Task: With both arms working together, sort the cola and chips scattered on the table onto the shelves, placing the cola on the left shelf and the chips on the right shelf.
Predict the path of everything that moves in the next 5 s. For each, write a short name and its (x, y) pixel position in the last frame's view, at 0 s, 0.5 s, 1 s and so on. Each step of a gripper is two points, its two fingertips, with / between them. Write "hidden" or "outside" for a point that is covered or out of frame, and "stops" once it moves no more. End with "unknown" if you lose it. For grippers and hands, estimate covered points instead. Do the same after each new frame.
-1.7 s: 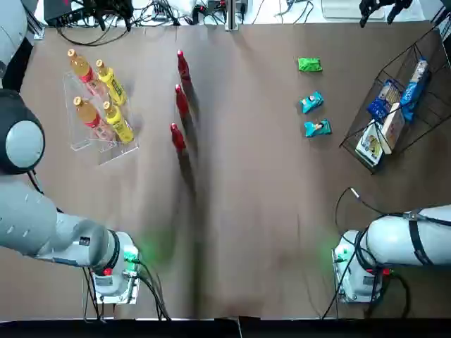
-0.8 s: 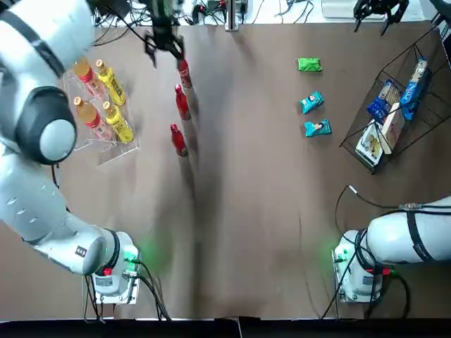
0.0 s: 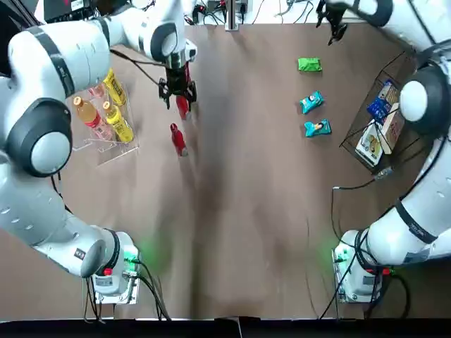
green chip bag: (309, 65) (309, 65) (309, 65) (310, 65) (317, 59) (347, 40) (404, 22) (443, 11) hidden hidden hidden
left gripper: (168, 108)/(190, 111) (168, 119)/(187, 122) (167, 118)/(184, 120) (167, 83)/(184, 82) (168, 54)/(184, 53) (176, 52)/(191, 50) (175, 51)/(190, 50) (175, 58)/(188, 57) (174, 64)/(187, 62) (175, 62)/(187, 60) (176, 60)/(186, 58)
right gripper: (317, 27)/(329, 44) (314, 45)/(321, 61) (312, 60)/(315, 74) (313, 62)/(315, 72) (319, 54)/(321, 62) (349, 34)/(352, 40) (405, 14)/(409, 18) (443, 2)/(447, 6) outside outside outside

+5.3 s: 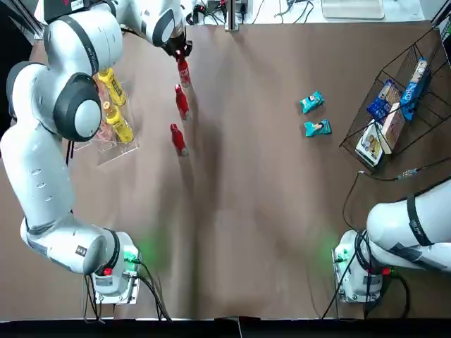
red cola bottle: (184, 70) (163, 67) (129, 64) (85, 67) (61, 80) (63, 94) (69, 106) (73, 114) (72, 115) (68, 115) (68, 117)
teal chip bag: (311, 102) (311, 102) (311, 102) (311, 102) (311, 102) (311, 102) (312, 103) (316, 99) (344, 66) (387, 37) hidden
left gripper: (177, 59)/(185, 57) (155, 52)/(164, 50) (119, 41)/(130, 39) (70, 42)/(81, 39) (43, 56)/(53, 52) (48, 72)/(58, 69) (53, 86)/(63, 83) (59, 96)/(69, 93) (57, 96)/(70, 96) (54, 89)/(75, 95) (64, 74)/(87, 79)
right gripper: outside outside (413, 21)/(430, 28) (378, 29)/(393, 37) (335, 64)/(348, 74) (312, 86)/(323, 97) (308, 99)/(317, 107) (314, 95)/(318, 101) (341, 61)/(346, 65) (384, 30)/(390, 32) outside

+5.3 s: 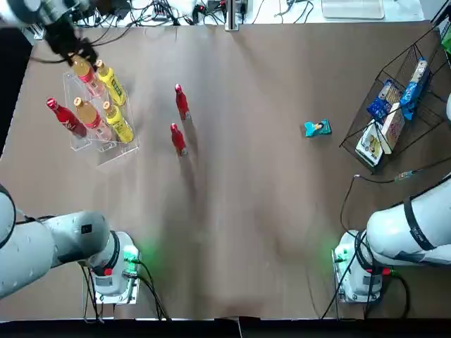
red cola bottle: (183, 103) (183, 103) (183, 103) (183, 103) (183, 103) (183, 103) (178, 96) (158, 79) (115, 66) (88, 70) (75, 83)
teal chip bag: (318, 128) (318, 128) (318, 128) (318, 128) (318, 128) (318, 128) (318, 128) (318, 130) (323, 118) (343, 82) (390, 50)
left gripper: (71, 65)/(95, 68) (111, 69)/(134, 72) (142, 80)/(162, 82) (167, 90)/(184, 91) (172, 95)/(186, 95) (174, 94)/(184, 93) (171, 85)/(179, 84) (150, 64)/(159, 62) (102, 47)/(112, 45) (72, 53)/(82, 51) (60, 68)/(69, 66)
right gripper: outside outside outside (422, 30)/(442, 35) (375, 40)/(396, 48) (340, 76)/(358, 86) (320, 107)/(335, 118) (315, 127)/(324, 135) (321, 114)/(326, 118) (343, 76)/(347, 79) (390, 42)/(394, 45)

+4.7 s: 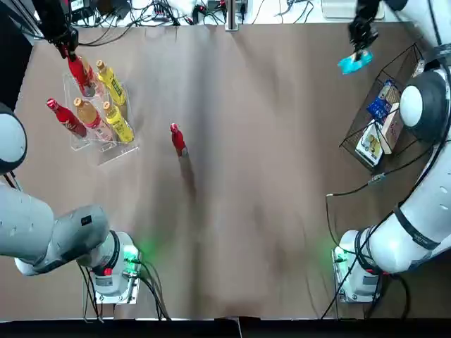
red cola bottle: (81, 73) (72, 88) (69, 95) (69, 100) (66, 100) stops
teal chip bag: (355, 62) (412, 46) (436, 53) (437, 70) (437, 75) (432, 86) (430, 92) (430, 92) (430, 92) (430, 93) (431, 96)
left gripper: (64, 58)/(73, 56) (56, 73)/(65, 71) (52, 81)/(61, 80) (52, 83)/(65, 85) (50, 71)/(70, 79) (81, 66)/(105, 75) (132, 93)/(155, 100) (156, 121)/(175, 125) (163, 131)/(180, 132) (165, 134)/(179, 134) (167, 133)/(179, 133)
right gripper: (355, 56)/(359, 58) (412, 38)/(417, 41) (438, 44)/(443, 47) (436, 60)/(443, 63) (435, 65)/(443, 67) (425, 69)/(444, 76) (411, 59)/(434, 62) (386, 42)/(402, 42) (365, 31)/(376, 35) (366, 28)/(379, 32) (370, 20)/(388, 26)

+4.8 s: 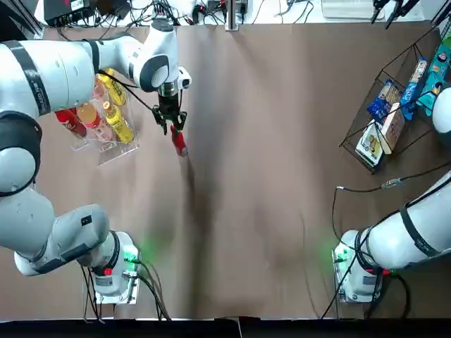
red cola bottle: (178, 140) (178, 140) (178, 140) (178, 140) (178, 140) (177, 139) (162, 112) (125, 74) (103, 62) (79, 51) (60, 46)
left gripper: (166, 134)/(178, 134) (168, 132)/(179, 131) (168, 129)/(180, 130) (169, 130)/(179, 131) (170, 131)/(179, 131) (170, 131)/(178, 129) (155, 101)/(163, 99) (117, 59)/(127, 58) (95, 44)/(104, 43) (70, 30)/(79, 29) (52, 23)/(60, 24)
right gripper: (372, 24)/(386, 29) (367, 16)/(390, 23) (369, 23)/(395, 26) (369, 25)/(395, 26) (369, 27)/(395, 27) (370, 26)/(395, 23) (377, 21)/(404, 17) (376, 23)/(403, 18) (375, 23)/(402, 19) stops

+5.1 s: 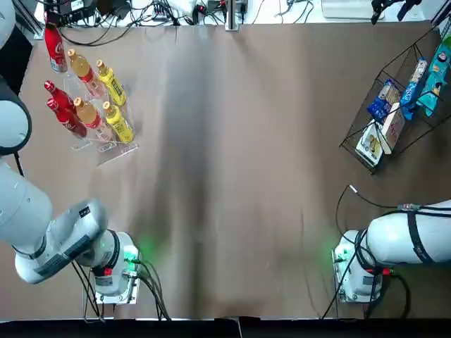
red cola bottle: (55, 45) (57, 49) (60, 54) (62, 59) (64, 67) (65, 72) (64, 74) (63, 77) stops
left gripper: (48, 22)/(55, 23) (49, 27)/(56, 29) (51, 31)/(57, 34) (53, 38)/(57, 41) (54, 46)/(58, 50) (54, 51)/(58, 55) (54, 51)/(58, 59) (57, 51)/(60, 63) (79, 43)/(82, 53) (122, 40)/(120, 49) (114, 32)/(130, 38)

